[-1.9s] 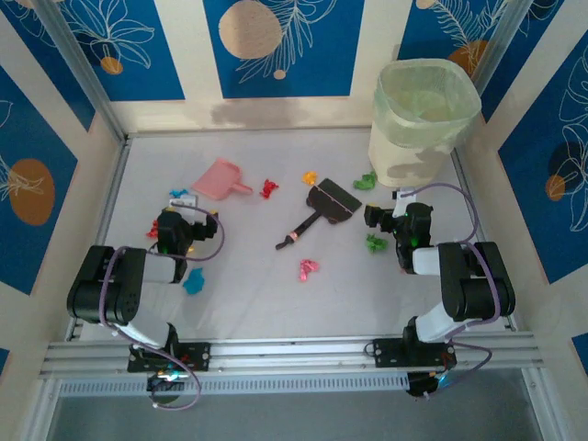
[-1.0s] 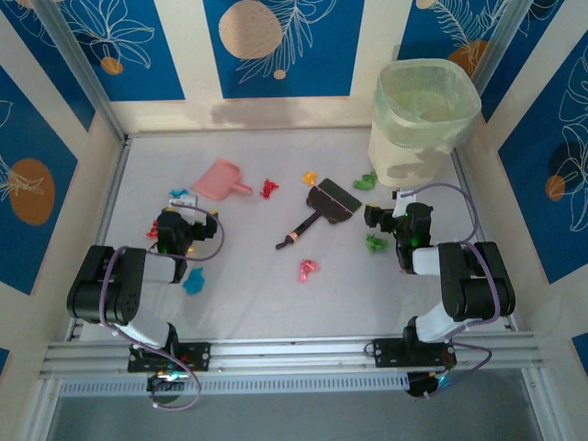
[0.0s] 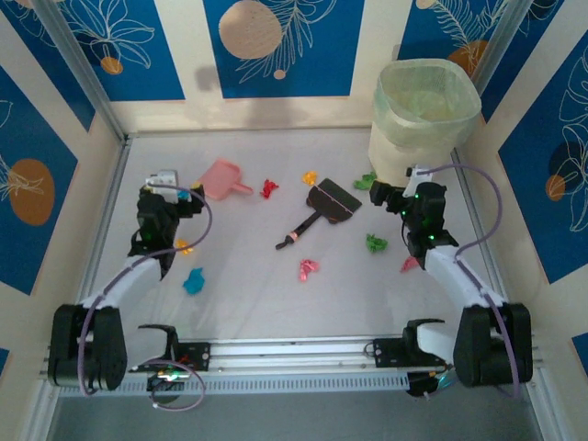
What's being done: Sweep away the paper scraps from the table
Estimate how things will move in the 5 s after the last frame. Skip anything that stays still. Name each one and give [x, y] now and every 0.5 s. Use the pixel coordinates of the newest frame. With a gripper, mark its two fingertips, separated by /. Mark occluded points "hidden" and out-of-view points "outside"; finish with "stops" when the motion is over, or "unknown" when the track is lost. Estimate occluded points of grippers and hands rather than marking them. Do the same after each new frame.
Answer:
robot's left gripper: [159, 184]/[194, 184] [147, 195]/[180, 185] [220, 211]/[252, 208] [284, 208]/[309, 221] [304, 212]/[324, 227] [303, 219]/[323, 233] [299, 225]/[318, 238] [300, 221]/[318, 233] [299, 221]/[317, 234] [276, 214]/[300, 230] [251, 216]/[278, 230]
robot's right gripper: [380, 181]/[411, 185] [411, 187]/[433, 212] [347, 219]/[371, 239] [350, 230]/[376, 248] [368, 234]/[393, 253] [367, 235]/[391, 253] [357, 237]/[381, 256] [351, 234]/[374, 253] [352, 231]/[375, 251] [330, 218]/[345, 234] [302, 209]/[314, 221]

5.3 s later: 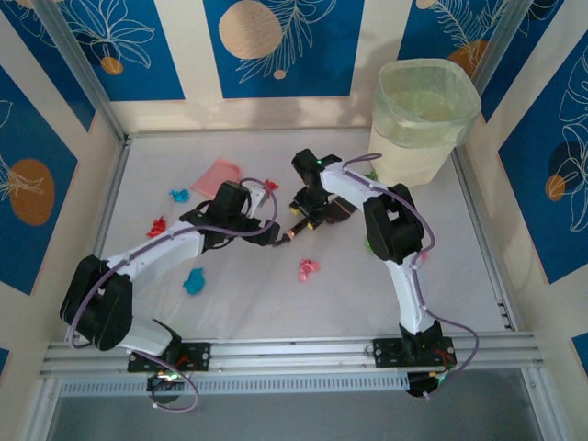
dark brown hand brush: [322, 209] [324, 209] [325, 210] [325, 212] [338, 218] [358, 226] [356, 230] [349, 233] [344, 234] [340, 234] [339, 233]
robot's left gripper: [245, 217]/[273, 229] [244, 216]/[272, 228] [244, 215]/[272, 226] [243, 213]/[271, 225] [244, 190]/[272, 206] [277, 197]/[298, 221] [305, 225]/[317, 255] [308, 233]/[317, 259] [311, 235]/[318, 252] [311, 236]/[316, 247] [310, 234]/[314, 244]
robot's right gripper: [299, 215]/[310, 225] [306, 221]/[313, 227] [307, 221]/[316, 229] [311, 224]/[315, 228] [318, 220]/[323, 224] [339, 226]/[342, 231] [332, 229]/[336, 234] [325, 233]/[329, 238] [322, 235]/[325, 240] stops

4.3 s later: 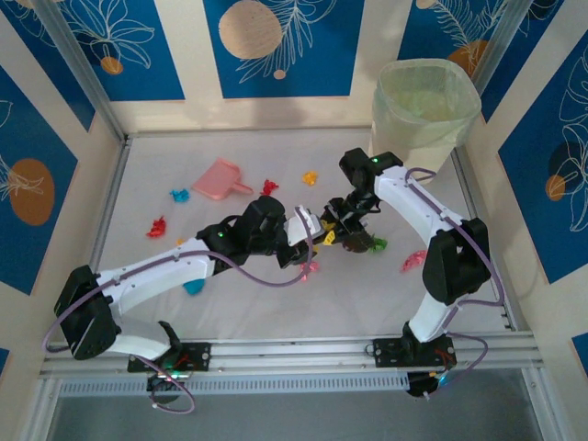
dark brown hand brush: [341, 234] [339, 233] [337, 233] [320, 211] [286, 186] [207, 166] [165, 179] [155, 196] [157, 195] stops
robot's left gripper: [311, 235]/[317, 249] [311, 235]/[315, 245] [308, 231]/[313, 240] [304, 219]/[309, 228] [268, 188]/[277, 195] [195, 173]/[207, 174] [153, 191]/[166, 189] [144, 206]/[157, 204] [150, 203]/[163, 201] [151, 203]/[164, 201] [154, 200]/[167, 199]
robot's right gripper: [321, 237]/[324, 242] [320, 236]/[323, 241] [317, 233]/[320, 239] [312, 216]/[326, 239] [330, 175]/[349, 196] [306, 170]/[330, 175] [241, 175]/[259, 166] [240, 186]/[254, 176] [236, 201]/[249, 190] stops

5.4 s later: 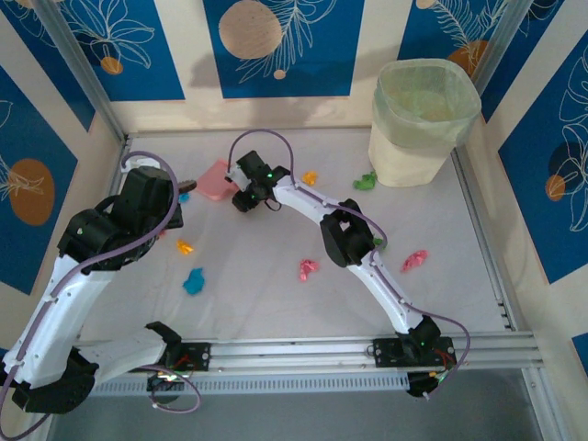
dark brown hand brush: [163, 193] [165, 192] [175, 187] [217, 163] [272, 153] [345, 164] [355, 177] [356, 176] [345, 181] [310, 186] [295, 189]
pink dustpan: [220, 181] [221, 182] [231, 183] [277, 182] [334, 184] [366, 222] [383, 239] [380, 246] [368, 244] [339, 238] [316, 232]
green paper scrap: [366, 181] [366, 181] [366, 181] hidden hidden [366, 181] [366, 181] [365, 182] [351, 184] [334, 186] [299, 190]
yellow paper scrap: [310, 177] [310, 177] [310, 177] hidden hidden [310, 177] hidden hidden hidden hidden [284, 172]
robot's left gripper: [155, 200]/[168, 198] [155, 200]/[167, 198] [160, 197]/[172, 195] [186, 174]/[197, 172] [248, 158]/[257, 156] [324, 160]/[333, 161] [345, 173]/[353, 177] [354, 171]/[362, 175] [343, 187]/[351, 192] [300, 183]/[308, 187] [279, 184]/[288, 185]
robot's right gripper: [238, 203]/[247, 195] [240, 202]/[245, 197] [243, 201]/[247, 196] [274, 188]/[280, 183] [346, 216]/[355, 214] [376, 251]/[385, 252] [387, 264]/[397, 266] [386, 273]/[395, 275] [376, 268]/[385, 270] [351, 260]/[359, 260] [331, 251]/[339, 249]

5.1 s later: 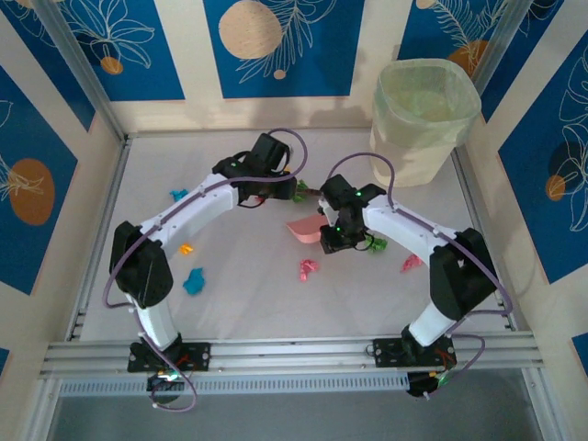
dark brown hand brush: [296, 190] [298, 196] [297, 184] [302, 180] [305, 189] [301, 182] [296, 163] [254, 128] stops
pink dustpan: [313, 229] [315, 219] [315, 218] [314, 219] [314, 216] [314, 207] [315, 195] [326, 136] [376, 84] [403, 73] [418, 75]
green paper scrap: [299, 190] [310, 204] [312, 204] [311, 204] [312, 212] [311, 211] [310, 204] [317, 144] [366, 87] [405, 79] [422, 82]
robot's left gripper: [282, 186]/[291, 188] [288, 190]/[297, 191] [278, 178]/[287, 177] [287, 170]/[295, 169] [292, 186]/[301, 184] [289, 185]/[297, 182] [272, 157]/[281, 155] [221, 124]/[232, 122] [229, 139]/[240, 137] stops
robot's right gripper: [329, 249]/[337, 247] [333, 242]/[341, 240] [333, 249]/[340, 246] [332, 246]/[340, 243] [333, 245]/[340, 242] [330, 238]/[337, 235] [330, 230]/[337, 226] [331, 184]/[340, 182] [372, 122]/[382, 123] [391, 107]/[396, 113] [418, 90]/[418, 99]

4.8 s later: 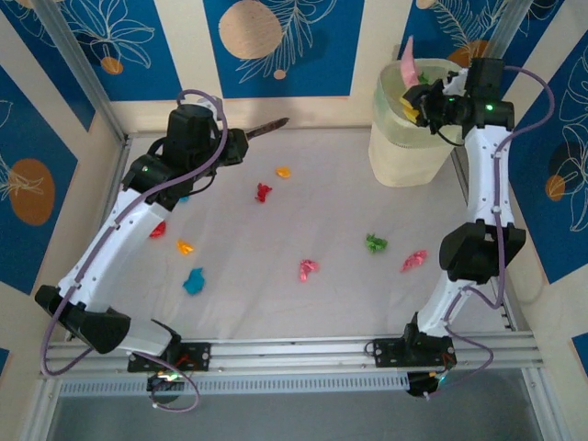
dark brown hand brush: [254, 132] [255, 130] [255, 139] [254, 148] [253, 157] [268, 155] [278, 155] [284, 162] [292, 175] [283, 179] [253, 164]
pink dustpan: [411, 73] [428, 79] [387, 115] [347, 151] [306, 186] [304, 201] [302, 209] [303, 207] [308, 205] [309, 206] [301, 210]
yellow paper scrap: [284, 172] [284, 172] [284, 172] [284, 172] [284, 172] [284, 172] [285, 171] [292, 173] [305, 190] [309, 207] [302, 212]
robot's left gripper: [231, 139]/[241, 137] [231, 138]/[241, 136] [232, 137]/[242, 135] [211, 138]/[221, 135] [231, 156]/[241, 153] [258, 157]/[267, 155] [263, 147]/[272, 145] [270, 153]/[278, 150] [278, 168]/[286, 166] [277, 176]/[285, 173] [250, 159]/[258, 155]
robot's right gripper: [401, 99]/[404, 107] [419, 92]/[417, 102] [416, 79]/[415, 88] [345, 138]/[351, 139] [325, 216]/[332, 212] [327, 229]/[334, 225] [325, 233]/[331, 229] [323, 230]/[330, 227] [330, 230]/[337, 227] [331, 233]/[338, 230] [326, 238]/[333, 234]

